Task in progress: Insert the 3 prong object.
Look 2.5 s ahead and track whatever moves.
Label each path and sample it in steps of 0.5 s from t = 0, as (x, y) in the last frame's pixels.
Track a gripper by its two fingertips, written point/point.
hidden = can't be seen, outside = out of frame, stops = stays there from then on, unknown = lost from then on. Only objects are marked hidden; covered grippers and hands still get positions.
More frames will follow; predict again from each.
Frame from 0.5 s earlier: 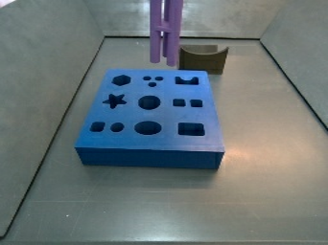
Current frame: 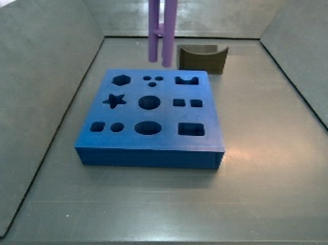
purple three-prong peg: (162, 15) (157, 10) (160, 29) (156, 37) (153, 44) (149, 52)
robot gripper: outside outside (144, 2)/(172, 12) (141, 12)/(166, 23) (139, 22)/(161, 34) (136, 33)/(155, 45)

